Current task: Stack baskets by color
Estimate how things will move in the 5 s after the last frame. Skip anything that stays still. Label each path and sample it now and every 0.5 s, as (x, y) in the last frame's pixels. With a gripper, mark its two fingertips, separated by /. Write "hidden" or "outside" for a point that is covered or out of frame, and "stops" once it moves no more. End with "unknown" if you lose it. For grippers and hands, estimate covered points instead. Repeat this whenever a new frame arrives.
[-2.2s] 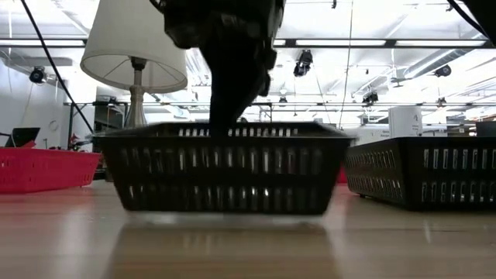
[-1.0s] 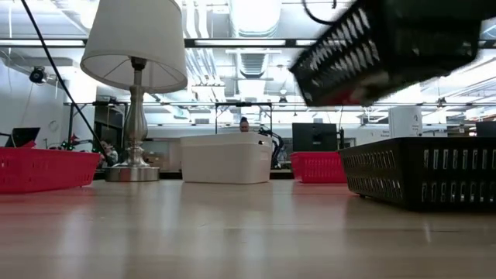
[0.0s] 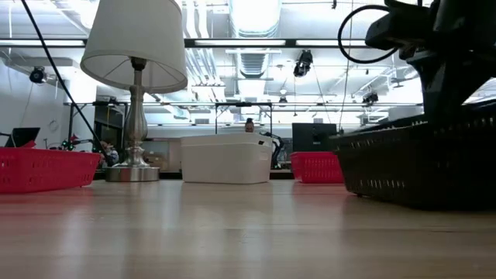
red slotted basket: (37, 170) (37, 170) (37, 170) (37, 170) (37, 170) (37, 170) (37, 170) (37, 170) (37, 170) (42, 168) (48, 165)
robot's left gripper: outside outside outside outside (179, 60)/(182, 57) (102, 137)/(110, 136) (67, 144)/(76, 145) (60, 146)/(79, 149) (62, 156)/(79, 159) (65, 164)/(71, 165) (73, 160)/(73, 160)
robot's right gripper: (433, 128)/(437, 129) (442, 120)/(464, 126) (405, 117)/(405, 117) (369, 108)/(369, 108) (311, 17)/(311, 17) (328, 24)/(328, 24) stops

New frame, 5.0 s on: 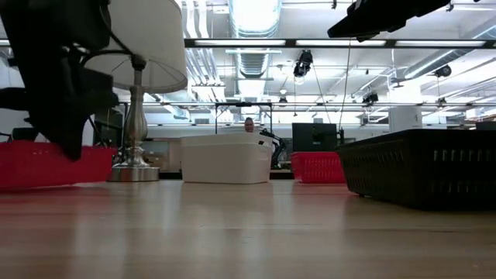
red slotted basket: (48, 165) (130, 109) (217, 1) hidden hidden hidden hidden (250, 43) (295, 78) (328, 118) (324, 131)
robot's left gripper: (73, 160)/(73, 160) (135, 81)/(135, 81) outside outside outside outside outside outside (186, 72)/(173, 72) (184, 55)/(174, 51) (184, 57)/(174, 53)
robot's right gripper: (327, 24)/(327, 24) (328, 23)/(328, 23) outside outside outside outside outside outside (275, 90)/(275, 90) (298, 125)/(298, 125) (301, 127)/(301, 127)

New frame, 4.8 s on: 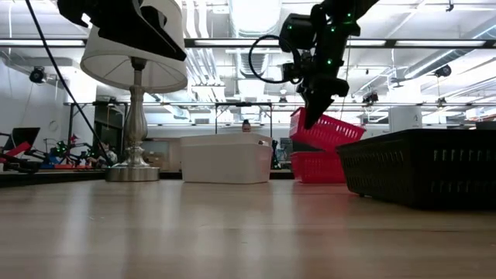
red slotted basket: (325, 130) (322, 132) (320, 141) (319, 144) (328, 157) (332, 164) stops
robot's right gripper: (301, 127)/(301, 127) (301, 127)/(301, 127) (302, 128)/(301, 127) (287, 109)/(287, 109) (285, 139)/(285, 139) (297, 122)/(297, 122) (319, 98)/(319, 98) (331, 87)/(331, 87) (381, 97)/(379, 101) (472, 111)/(459, 119) outside

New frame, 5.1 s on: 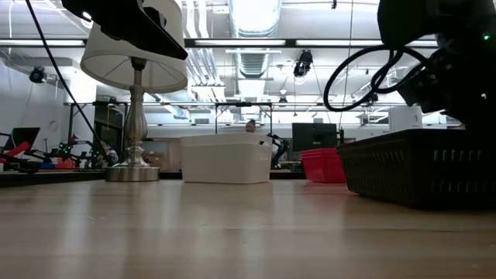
black slotted basket: hidden hidden (431, 109) (412, 91) (402, 70) (410, 66) (419, 73) (422, 97) (425, 122) (423, 126) (422, 132)
robot's right gripper: outside outside (468, 129)/(468, 129) (412, 69)/(412, 69) (400, 52)/(400, 52) (435, 28)/(435, 28) (450, 61)/(450, 61) (452, 94)/(452, 94) (462, 117)/(455, 117) (451, 118)/(436, 117) (429, 83)/(414, 86)

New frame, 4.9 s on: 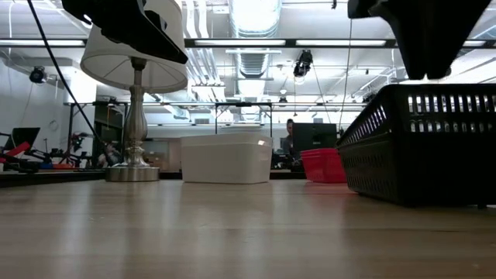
black slotted basket: (422, 130) (422, 140) (421, 151) (421, 159) stops
white plastic bin with handles: hidden hidden hidden hidden hidden hidden hidden hidden (17, 165) (37, 159) (37, 159)
robot's left gripper: (185, 59)/(177, 54) (185, 59)/(177, 54) (185, 60)/(177, 53) (182, 72)/(184, 56) (37, 121)/(35, 102) outside outside outside outside outside outside
robot's right gripper: (433, 95)/(419, 97) (391, 58)/(391, 58) (395, 110)/(395, 110) (302, 44)/(302, 44) outside outside outside stops

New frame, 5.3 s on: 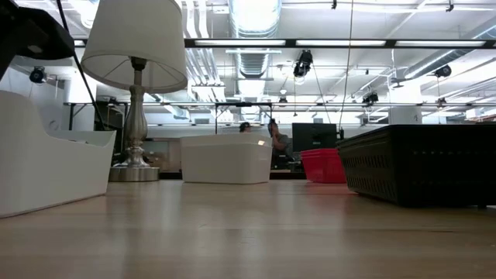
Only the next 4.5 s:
white plastic bin with handles: (37, 159) (52, 148) (118, 95) (212, 70) (259, 47) (240, 80) (232, 113) (225, 126) (224, 131) (223, 135)
robot's left gripper: outside outside (160, 22)/(160, 22) (254, 7)/(254, 7) outside (271, 45)/(271, 45) (266, 85)/(266, 85) (258, 101)/(258, 101) (259, 106)/(259, 106) (257, 106)/(266, 107)
robot's right gripper: outside outside (364, 3)/(364, 3) outside outside outside stops

